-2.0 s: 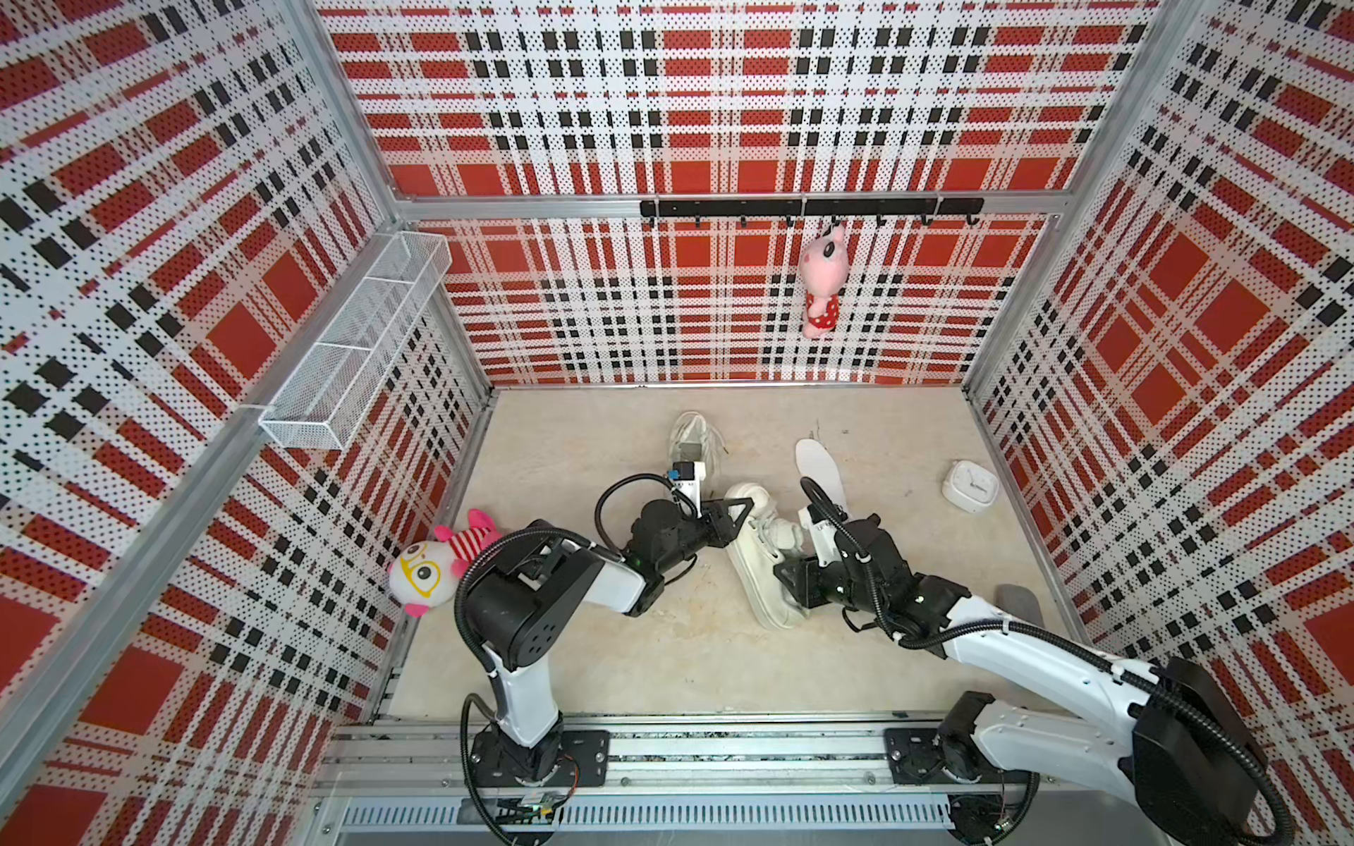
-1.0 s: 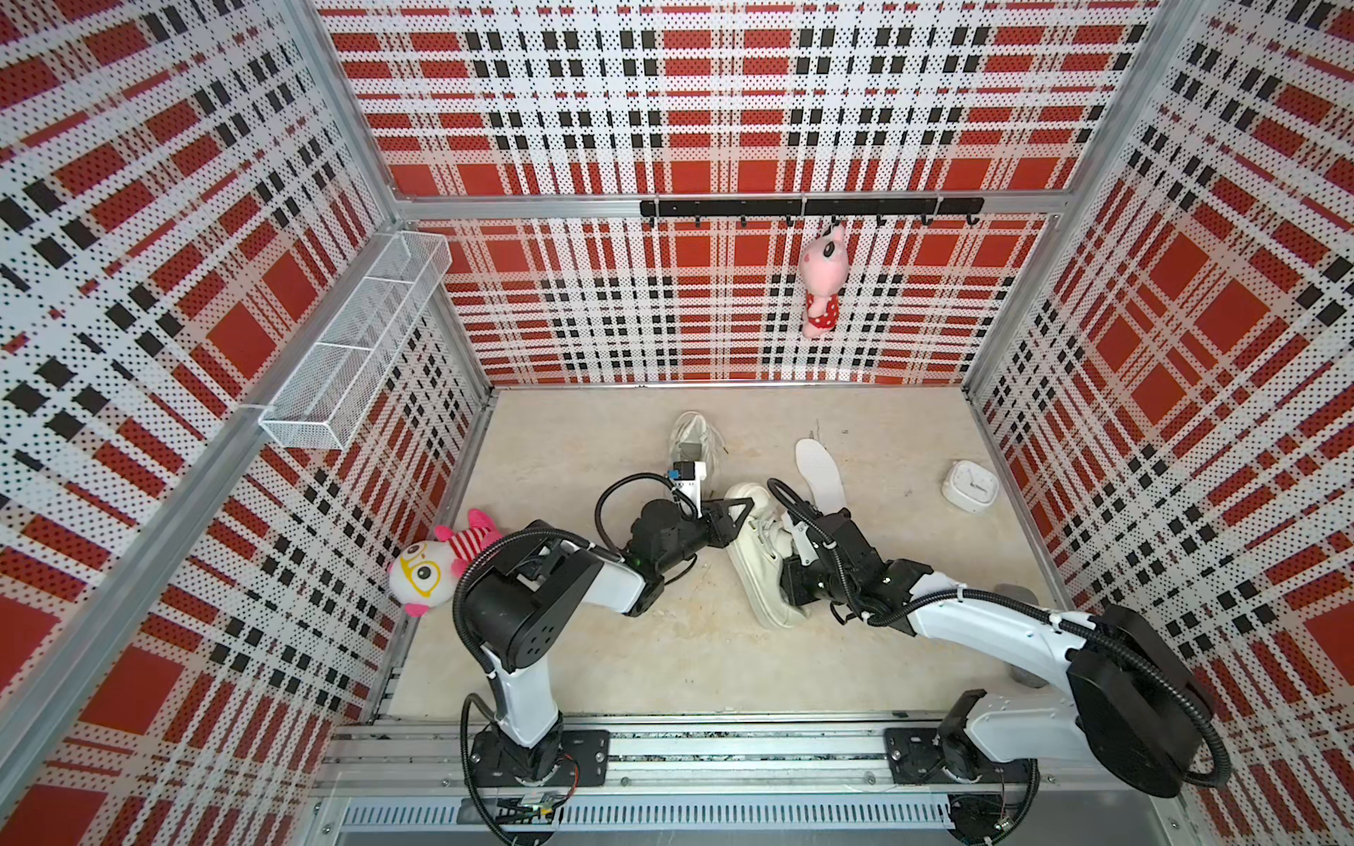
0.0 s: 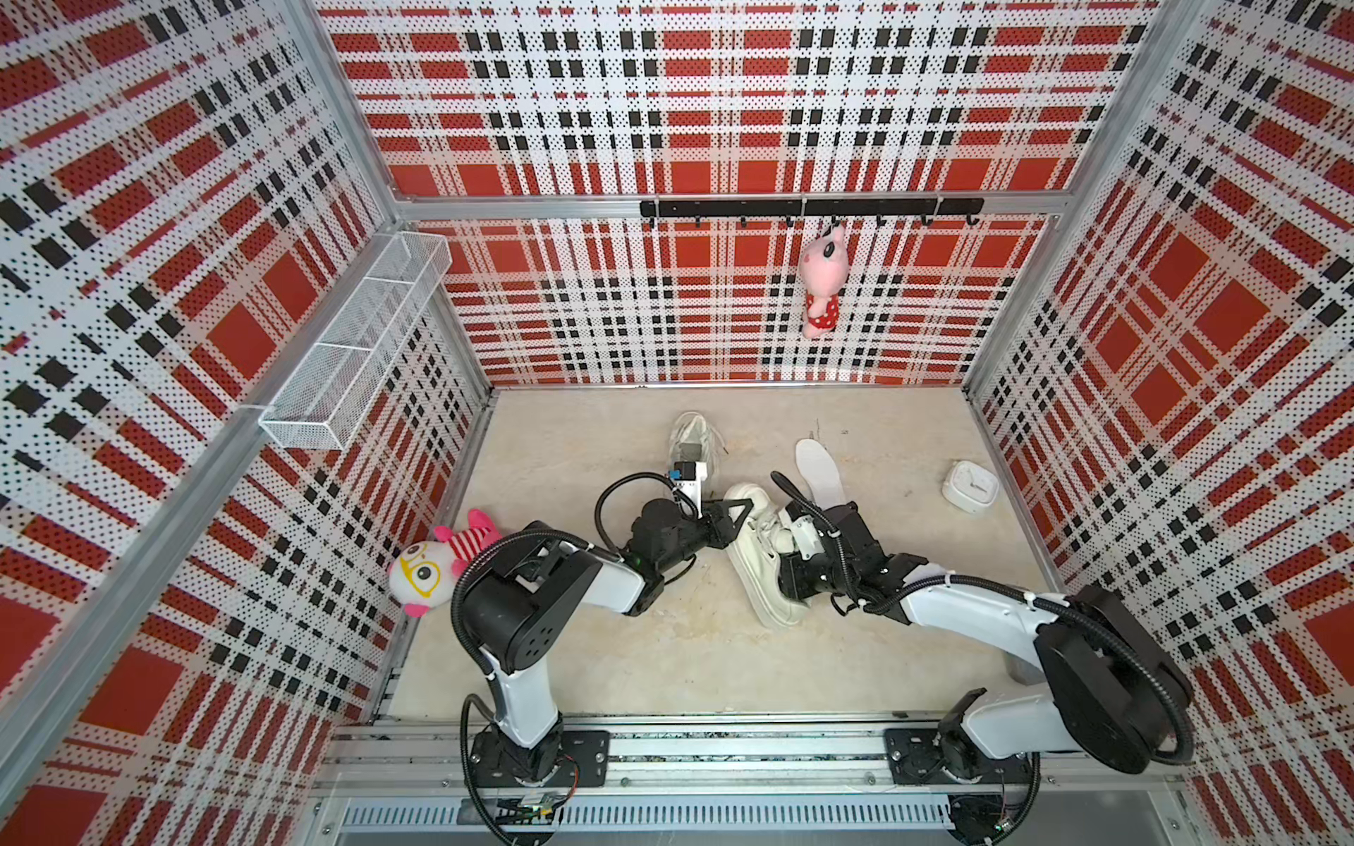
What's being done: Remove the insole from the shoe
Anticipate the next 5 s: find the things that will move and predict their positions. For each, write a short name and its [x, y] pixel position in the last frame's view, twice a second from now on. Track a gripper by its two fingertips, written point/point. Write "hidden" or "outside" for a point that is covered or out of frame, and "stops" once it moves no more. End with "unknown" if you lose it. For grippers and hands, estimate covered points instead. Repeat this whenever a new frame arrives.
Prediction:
white lace-up sneaker: [766, 554] [766, 554] [773, 543] [774, 556] [757, 550] [757, 550] [757, 550] [754, 548] [729, 529] [701, 510] [674, 502]
robot's left gripper: [741, 504]/[753, 505] [740, 504]/[753, 505] [756, 479]/[773, 487] [752, 494]/[769, 503] [729, 490]/[746, 495] [728, 490]/[745, 495] [728, 490]/[745, 495] [726, 487]/[741, 493] [696, 474]/[712, 477] [666, 460]/[682, 461] [629, 452]/[644, 453]
robot's right gripper: [767, 572]/[783, 567] [770, 567]/[772, 566] [779, 545]/[780, 545] [797, 572]/[799, 572] [795, 588]/[819, 579] [785, 596]/[794, 594] [799, 592]/[801, 591] [808, 591]/[810, 591] [815, 603]/[817, 603] [826, 607]/[828, 607] [835, 584]/[837, 584]

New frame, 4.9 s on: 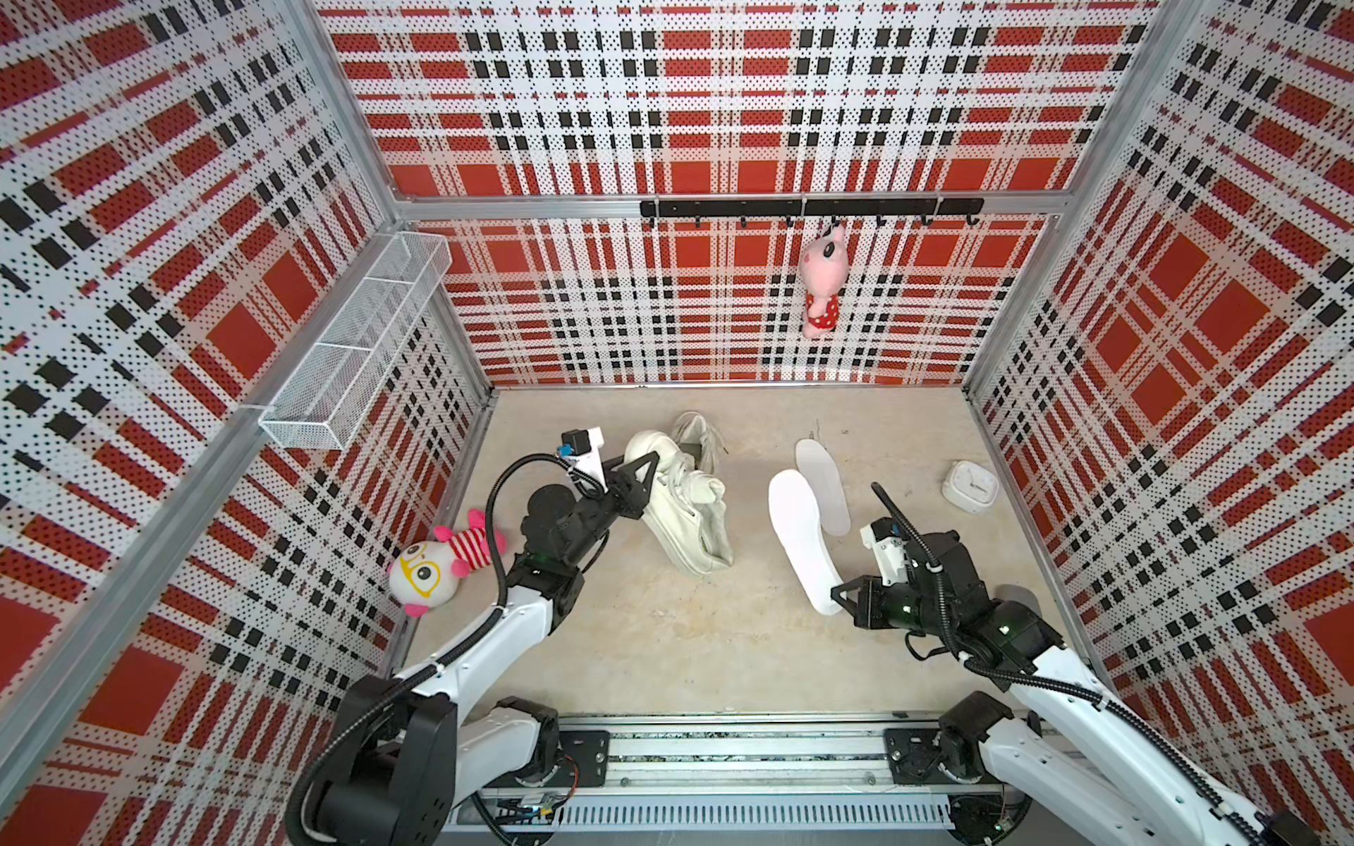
white lace-up sneaker: [679, 501] [655, 507] [646, 514] [647, 523] [678, 565] [731, 621] [742, 621] [741, 607] [741, 607] [741, 607] [728, 596]
white insole: [804, 539] [784, 502] [774, 489] stops
robot's left gripper: [640, 454]/[655, 455] [602, 457]/[616, 460] [601, 462]/[615, 466] [604, 469]/[617, 473] [638, 500]/[650, 504] [722, 563]/[733, 569] [740, 553]/[751, 555] [703, 495]/[738, 502] [713, 574]/[756, 587] [711, 593]/[744, 599] [714, 580]/[719, 581]
robot's right gripper: [834, 593]/[836, 593] [816, 541]/[818, 541] [791, 531]/[793, 531] [793, 528]/[795, 529] [801, 513]/[818, 519] [832, 499]/[857, 505] [828, 524]/[853, 530] [831, 544]/[859, 548] stops

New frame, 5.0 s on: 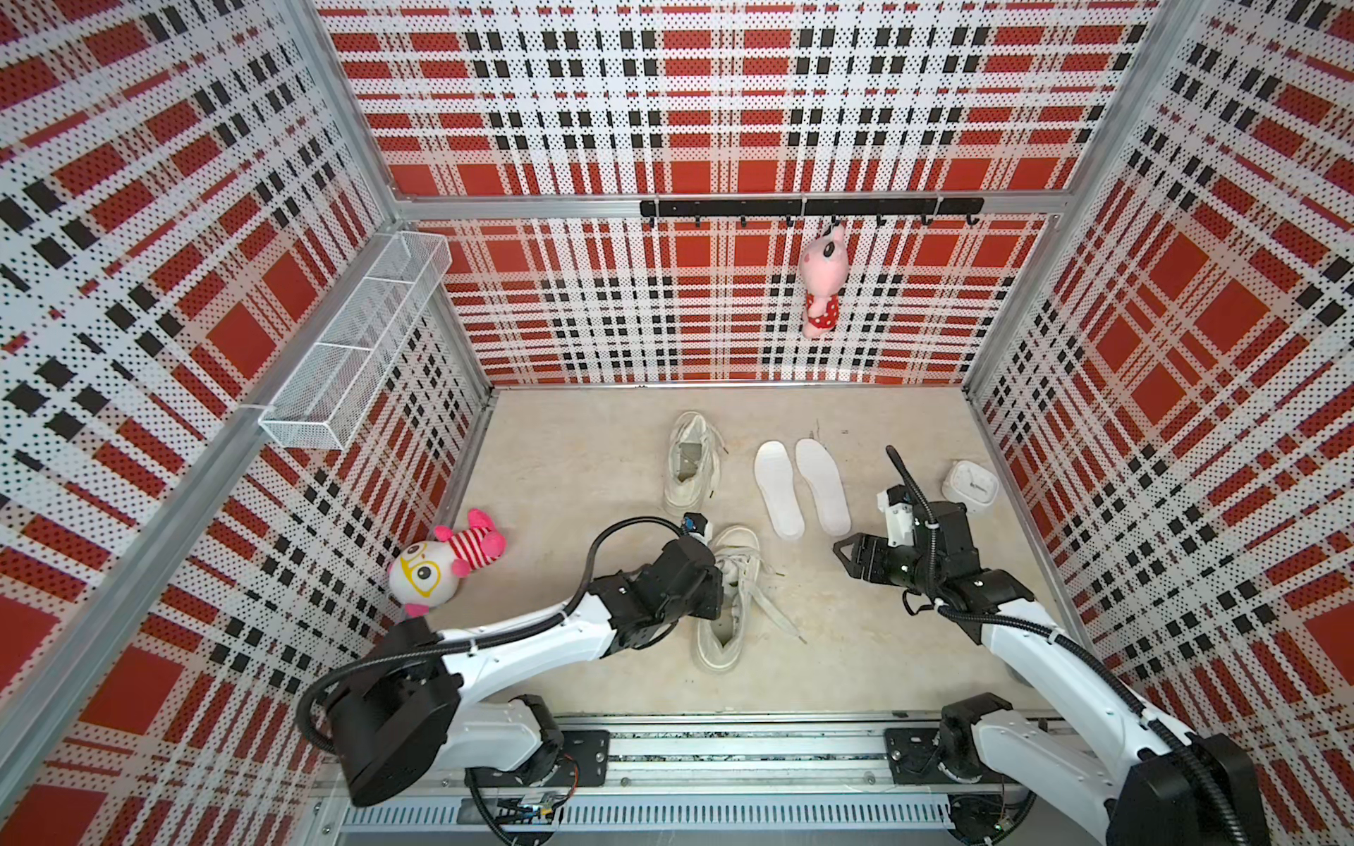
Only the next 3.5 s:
white lace-up sneaker: [728, 596] [626, 489] [601, 465] [617, 462] [633, 458] [645, 455] stops
robot's left gripper: [714, 580]/[719, 581] [611, 482]/[617, 482] [589, 455]/[594, 455] [628, 436]/[638, 436] [565, 420]/[613, 415] [516, 492]/[569, 480] stops
robot's right gripper: [836, 547]/[865, 552] [835, 545]/[870, 550] [835, 539]/[878, 545] [834, 544]/[879, 550] [870, 504]/[917, 515] [886, 505]/[937, 509] [885, 489]/[937, 490] [881, 490]/[933, 489]

